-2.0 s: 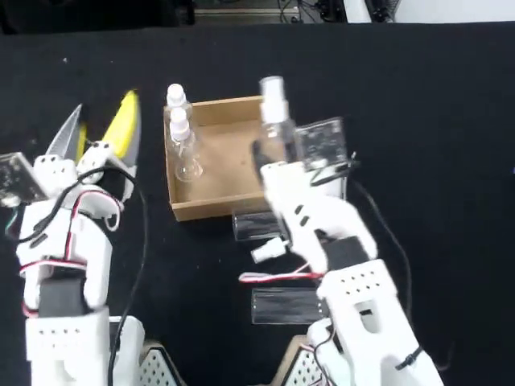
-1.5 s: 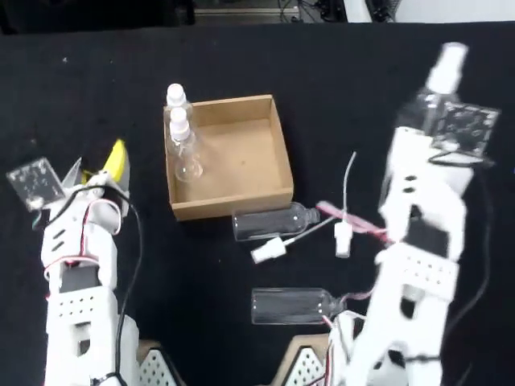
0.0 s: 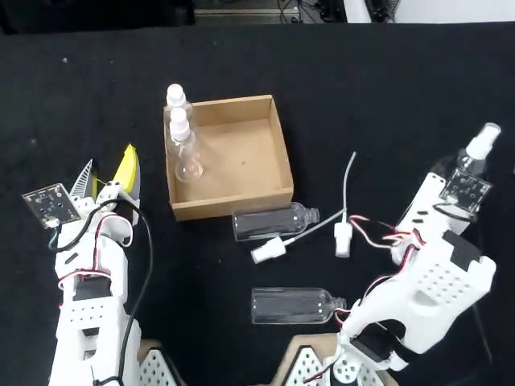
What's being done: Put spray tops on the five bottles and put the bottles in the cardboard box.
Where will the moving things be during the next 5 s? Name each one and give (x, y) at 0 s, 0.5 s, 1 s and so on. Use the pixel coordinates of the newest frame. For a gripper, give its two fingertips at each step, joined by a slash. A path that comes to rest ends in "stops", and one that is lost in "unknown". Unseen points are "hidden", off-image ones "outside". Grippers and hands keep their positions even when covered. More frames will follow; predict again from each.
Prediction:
clear bottle with white spray top: (469, 165) (465, 166) (468, 170) (469, 174) (468, 176) (468, 176) (468, 176) (468, 176) (468, 175) (459, 174) (422, 147)
right gripper: (444, 158)/(475, 171) (443, 158)/(473, 173) (442, 159)/(487, 182) (442, 159)/(497, 188) (445, 157)/(506, 189) (448, 155)/(503, 181) (449, 154)/(498, 175) (446, 159)/(488, 177) (448, 156)/(486, 174) (444, 156)/(476, 167) (403, 132)/(441, 139)

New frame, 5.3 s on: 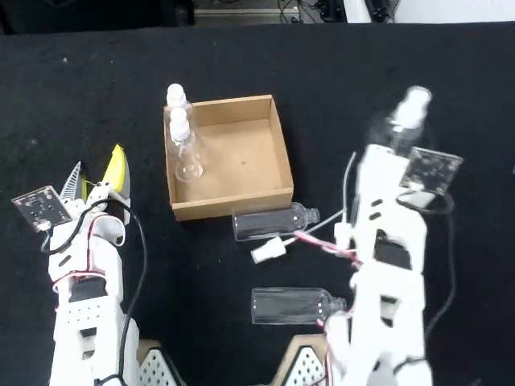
clear bottle with white spray top: (401, 131) (281, 128) (256, 113) (253, 125) (252, 130) (257, 128) stops
right gripper: (378, 117)/(420, 122) (253, 112)/(299, 105) (234, 106)/(270, 97) (232, 110)/(265, 102) (232, 118)/(262, 111) (236, 117)/(272, 108) (238, 116)/(282, 109) (239, 115)/(286, 104) (246, 118)/(294, 106) (254, 134)/(297, 123) (274, 147)/(286, 146)

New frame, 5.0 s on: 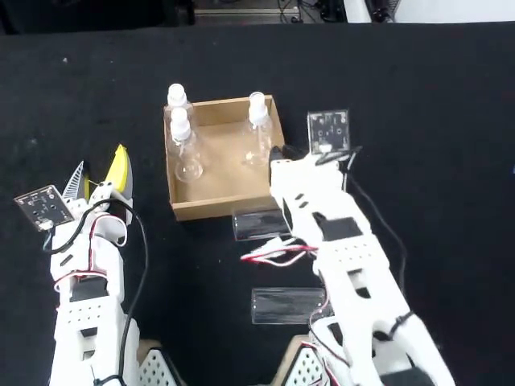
clear bottle with white spray top: (257, 130) (257, 130) (257, 130) (257, 128) (257, 124) (257, 119) (257, 115) (258, 112) stops
right gripper: (274, 147)/(286, 146) (262, 154)/(273, 152) (258, 151)/(268, 149) (254, 148)/(265, 146) (250, 146)/(261, 144) (246, 145)/(257, 143) (243, 143)/(254, 140) (242, 137)/(252, 135) (262, 172)/(272, 168) (288, 217)/(296, 211) (283, 254)/(289, 238)

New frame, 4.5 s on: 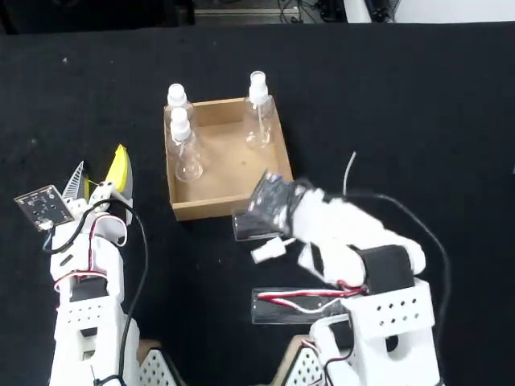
clear open bottle: (297, 306) (297, 306) (297, 306) (297, 307) (298, 308) (303, 293) (354, 261) (435, 225) (456, 228) (439, 241) (429, 238)
left gripper: (83, 161)/(121, 145) (83, 161)/(121, 145) (74, 163)/(111, 146) (61, 166)/(98, 147) stops
right gripper: (288, 217)/(296, 211) (283, 254)/(289, 238) (284, 292)/(285, 264) (287, 323)/(284, 286) (289, 323)/(286, 291) (294, 308)/(291, 278) (342, 271)/(348, 247) (420, 228)/(441, 212) (445, 219)/(472, 222) (432, 225)/(457, 243) (425, 222)/(443, 244)

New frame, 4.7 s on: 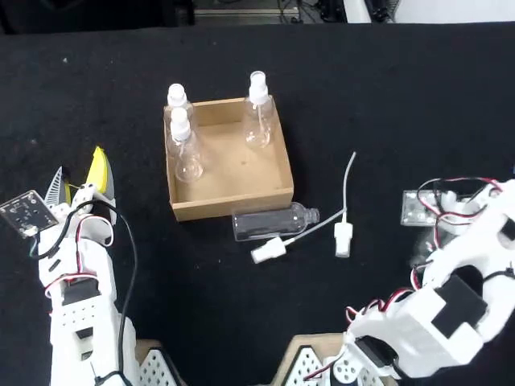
clear open bottle: (433, 241) (426, 235) (418, 229) (436, 229) (445, 229) (448, 239) (456, 239) (486, 241) (507, 249) (513, 253) (513, 253)
left gripper: (61, 166)/(98, 147) (61, 166)/(98, 147) (61, 166)/(98, 147) (61, 166)/(98, 147) (61, 166)/(98, 147) (67, 176)/(104, 157) (76, 171)/(115, 160) (171, 195)/(202, 208) (249, 226)/(274, 254) (271, 239)/(297, 271) (268, 239)/(295, 273)
right gripper: (426, 225)/(449, 245) (424, 220)/(439, 244) (422, 214)/(430, 242) (426, 224)/(448, 225) (428, 230)/(456, 217) (431, 239)/(459, 225) (439, 238)/(469, 227) (469, 239)/(498, 232) (492, 246)/(513, 241) (499, 249)/(513, 245) (499, 249)/(513, 245)

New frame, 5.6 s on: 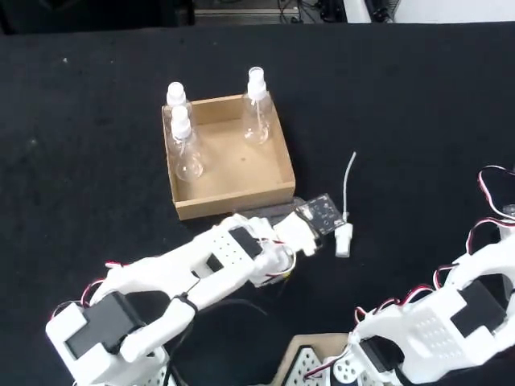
clear open bottle: (513, 253) (510, 257) (486, 245) (431, 212) (383, 218) (357, 227) (353, 227) (353, 227) (356, 220) (360, 210) (309, 196)
white spray top with tube: (290, 243) hidden hidden (97, 272) (82, 261) (82, 277) (87, 293) (83, 303) hidden hidden hidden
left gripper: (269, 246)/(277, 257) (222, 262)/(230, 274) (164, 275)/(173, 288) (90, 283)/(100, 297) (67, 272)/(78, 282) (60, 291)/(71, 286) (58, 310)/(69, 294) (54, 310)/(63, 295) (37, 287)/(46, 274) (13, 249)/(22, 237) (6, 183)/(17, 171)
right gripper: (499, 249)/(513, 245) (495, 252)/(513, 248) (471, 240)/(495, 237) (416, 204)/(446, 205) (367, 210)/(398, 212) (343, 220)/(373, 221) (339, 220)/(369, 221) (339, 220)/(369, 220) (341, 213)/(371, 214) (345, 202)/(376, 202) (284, 192)/(319, 176)

